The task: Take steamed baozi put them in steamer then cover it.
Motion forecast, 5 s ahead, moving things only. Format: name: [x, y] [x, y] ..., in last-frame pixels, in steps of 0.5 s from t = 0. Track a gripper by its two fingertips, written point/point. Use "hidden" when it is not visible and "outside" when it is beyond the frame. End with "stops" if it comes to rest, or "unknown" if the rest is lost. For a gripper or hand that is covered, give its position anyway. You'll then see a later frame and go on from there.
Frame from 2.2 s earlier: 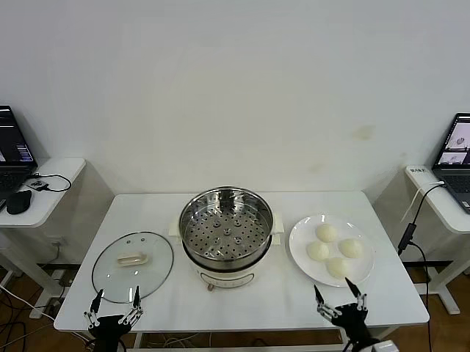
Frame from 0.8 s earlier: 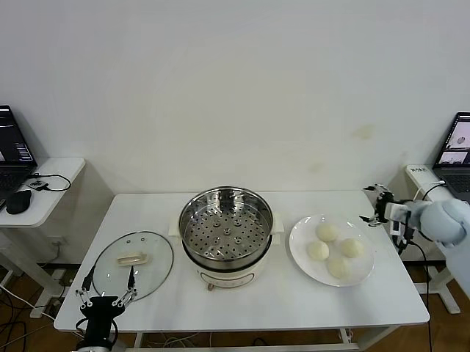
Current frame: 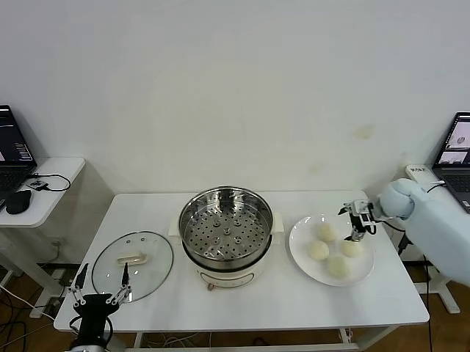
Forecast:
white baozi: [327, 232] [327, 232] [327, 232] [327, 232] [324, 213] [321, 193] [282, 173] [234, 190] [222, 204] [223, 208] [225, 208]
robot's left gripper: [85, 264]/[124, 263] [80, 265]/[119, 264] [79, 265]/[118, 264] [79, 266]/[118, 265] [77, 266]/[117, 265] [81, 265]/[119, 264] [81, 263]/[119, 261] [76, 266]/[115, 264] stops
robot's right gripper: [337, 218]/[342, 242] [329, 221]/[334, 244] [326, 223]/[331, 245] [327, 225]/[331, 243] [330, 220]/[334, 237] [317, 180]/[321, 198] [264, 163]/[272, 182] [218, 190]/[232, 206] [215, 203]/[231, 214] [216, 204]/[235, 214] [219, 189]/[242, 204]

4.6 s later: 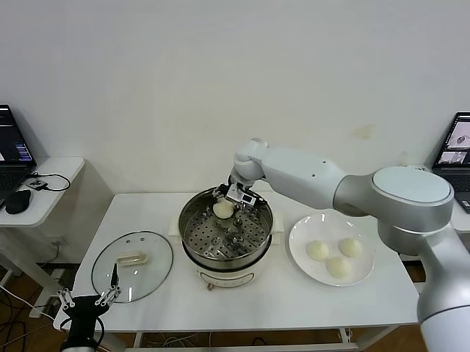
white baozi: [318, 250] [318, 250] [318, 250] [318, 250] [318, 250] [318, 250] [318, 250] [319, 248] [316, 218] [277, 189] [228, 203]
robot's right gripper: [215, 202]/[236, 213] [225, 185]/[247, 202] [290, 189]/[304, 214] [321, 221]/[330, 248] [324, 234]/[333, 259] [320, 241]/[327, 265] [316, 242]/[322, 263] [318, 240]/[323, 258] [314, 205]/[318, 223] [267, 175]/[270, 195] [219, 199]/[221, 219]

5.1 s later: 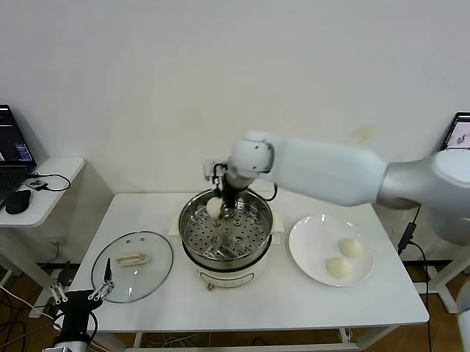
white baozi: [217, 208] [203, 227] stops
white baozi: [339, 267] [339, 267] [339, 267] [339, 267] [339, 267] [339, 267] [339, 267] [339, 267] [339, 267] [339, 267] [339, 256]
robot's right gripper: [214, 205]/[216, 225] [204, 220]/[205, 240] [204, 218]/[205, 239] [222, 197]/[226, 223] [289, 199]/[299, 225] [336, 233]/[347, 260] [348, 256]/[359, 283] [343, 256]/[352, 282] [337, 257]/[345, 280] [338, 261]/[344, 278] [337, 245]/[342, 262]

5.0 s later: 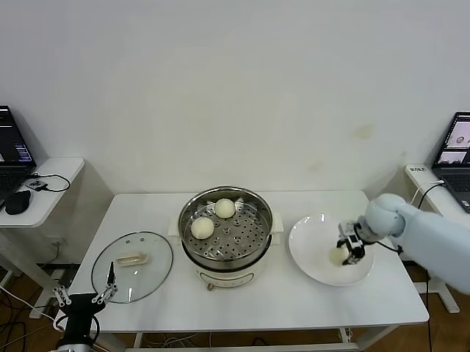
white baozi: [339, 256] [306, 209] [259, 201] [229, 225] [222, 244] stops
robot's left gripper: [71, 264]/[110, 262] [75, 260]/[113, 258] [70, 258]/[110, 256] [69, 256]/[109, 255] [69, 258]/[108, 256] [69, 257]/[109, 255] [67, 254]/[107, 252] [72, 250]/[111, 250] [73, 252]/[112, 252] [69, 254]/[109, 254] [66, 255]/[106, 254]
robot's right gripper: [337, 245]/[342, 262] [309, 192]/[313, 208] [246, 192]/[254, 208] [221, 225]/[234, 239] [216, 242]/[231, 253] [213, 233]/[236, 249] [230, 199]/[249, 223] [302, 193]/[310, 220] [347, 220]/[354, 246] [361, 230]/[366, 255] [353, 234]/[358, 257]

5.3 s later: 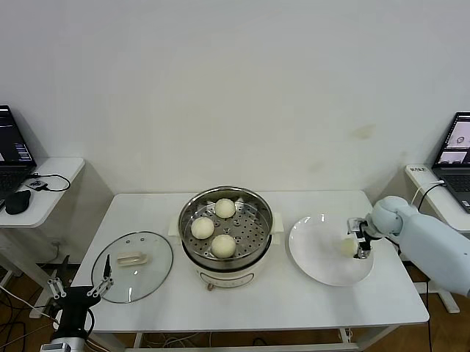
white baozi: [351, 247] [347, 233] [344, 219] [322, 199] [274, 195] [249, 213] [245, 221] stops
robot's right gripper: [350, 236]/[355, 259] [351, 240]/[355, 258] [352, 228]/[355, 246] [320, 187]/[324, 205] [270, 185]/[273, 204] [245, 207]/[246, 226] [246, 216]/[247, 235] [246, 214]/[247, 234] [247, 200]/[247, 227] [256, 192]/[248, 218] [292, 186]/[270, 206]

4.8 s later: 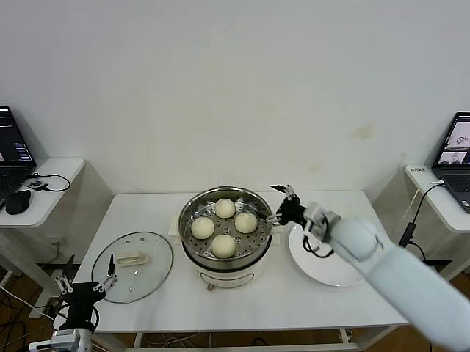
glass lid with cream handle: [133, 267] [133, 267] [133, 267] [133, 267] [133, 267] [133, 266] [133, 265] [131, 263] [129, 262] [125, 252] [120, 236]
robot's left gripper: [71, 255]/[109, 254] [70, 246]/[106, 253] [97, 249]/[111, 266] [116, 248]/[123, 266] [123, 238]/[128, 256] [124, 232]/[128, 250] [125, 230]/[130, 247] [128, 237]/[130, 244] [128, 241]/[129, 243] [110, 232]/[111, 234] [83, 212]/[84, 214]
robot's right gripper: [271, 187]/[255, 211] [344, 204]/[317, 216] [390, 239]/[357, 245] [402, 255]/[367, 258] [404, 262]/[369, 265] [402, 265]/[368, 268] [401, 267]/[366, 270] [396, 268]/[362, 271] [393, 268]/[360, 272] [388, 267]/[355, 271] [385, 265]/[352, 270]

